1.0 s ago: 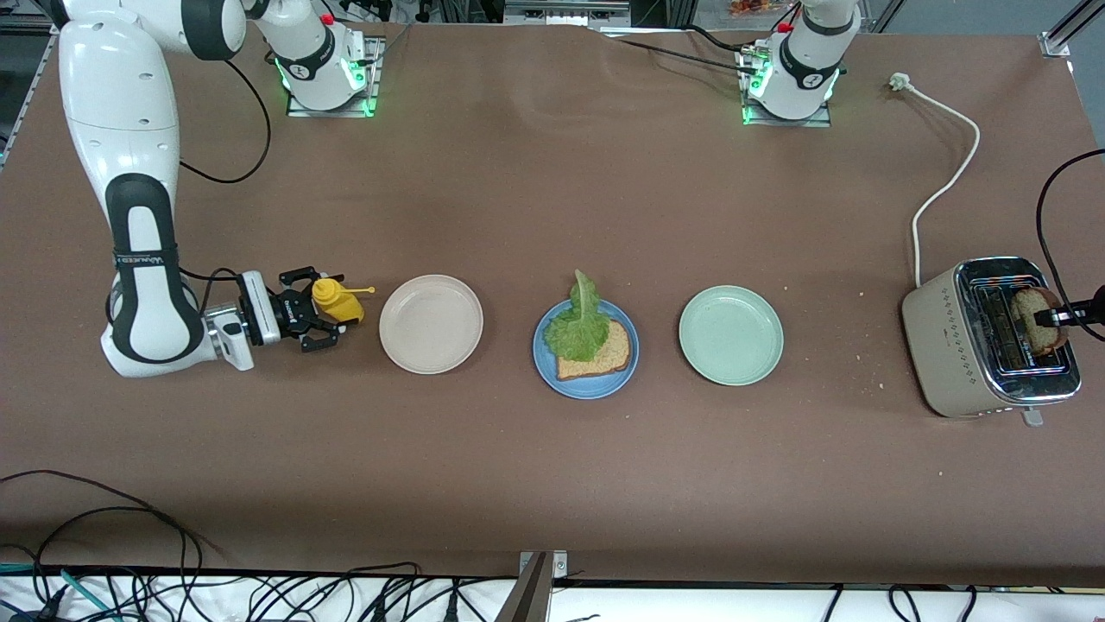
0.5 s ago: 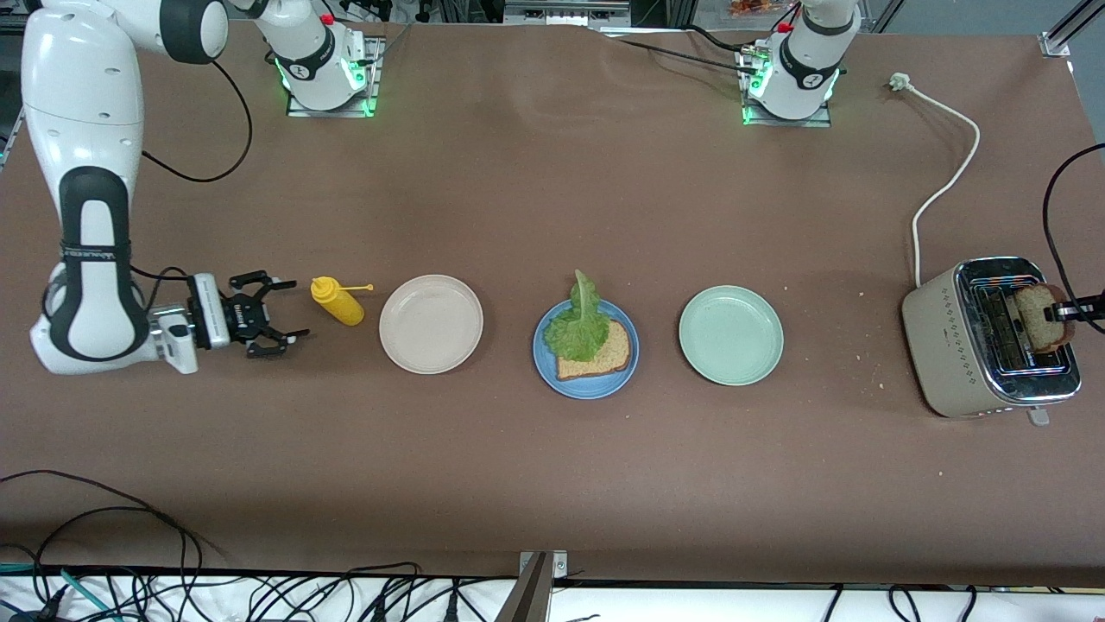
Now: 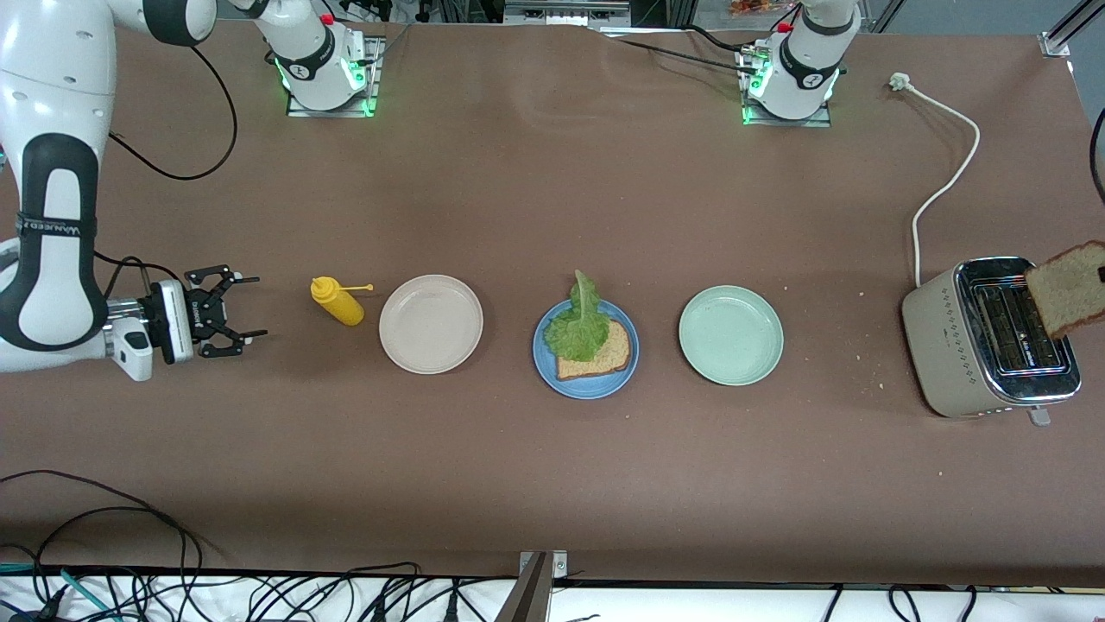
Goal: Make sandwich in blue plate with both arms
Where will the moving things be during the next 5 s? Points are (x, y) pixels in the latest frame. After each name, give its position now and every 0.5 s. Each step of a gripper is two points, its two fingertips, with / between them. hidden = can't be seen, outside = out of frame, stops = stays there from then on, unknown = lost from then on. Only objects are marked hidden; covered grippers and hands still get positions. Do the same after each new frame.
slice of brown bread: (1072, 289) (1057, 288) (1008, 292) (871, 303) (730, 307) (603, 310) (576, 317) (578, 323) (587, 329) (595, 335) (604, 342)
robot's left gripper: outside outside (1037, 283)/(1043, 283) (899, 296)/(904, 296) (738, 297)/(741, 297) (618, 303)/(622, 302) (587, 310)/(590, 309) (595, 321)/(600, 320) (616, 344)/(638, 336) (617, 347)/(640, 338) (701, 351)/(746, 343)
robot's right gripper: (264, 329)/(257, 280) (231, 332)/(241, 287) (188, 312)/(229, 288) (138, 295)/(200, 294) (55, 259)/(125, 262) (72, 228)/(140, 238) (92, 201)/(158, 214) (92, 193)/(158, 205) (86, 201)/(152, 211) (66, 194)/(134, 205) (70, 193)/(137, 204)

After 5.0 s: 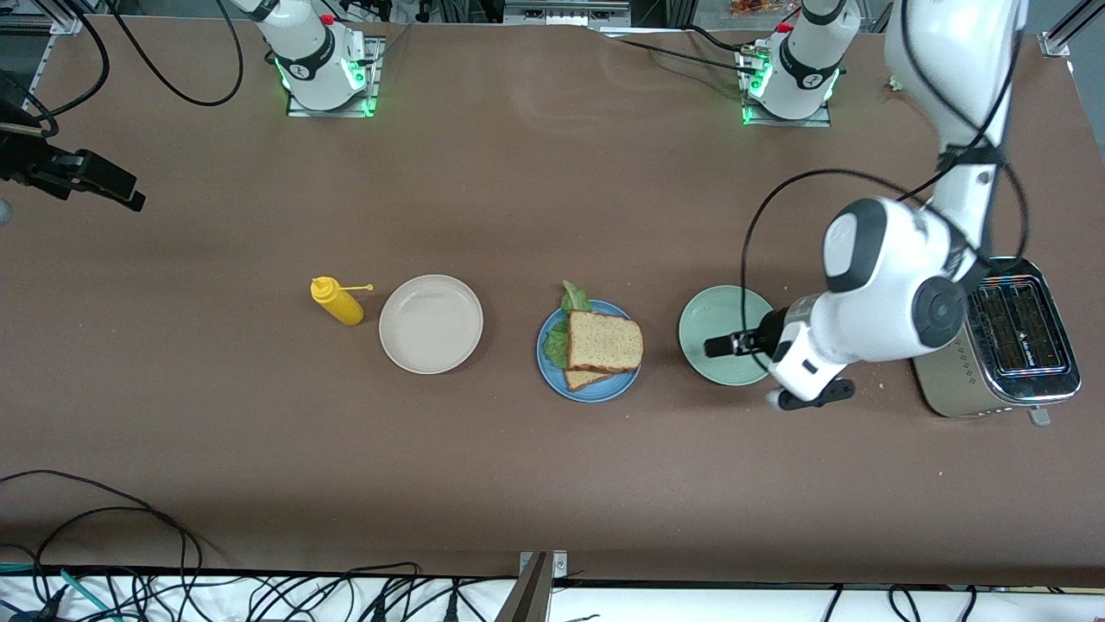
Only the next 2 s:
robot's left gripper: (708, 347)/(754, 340) (829, 324)/(888, 317) (909, 229)/(975, 218) (945, 209)/(1011, 193) (931, 205)/(1004, 191)

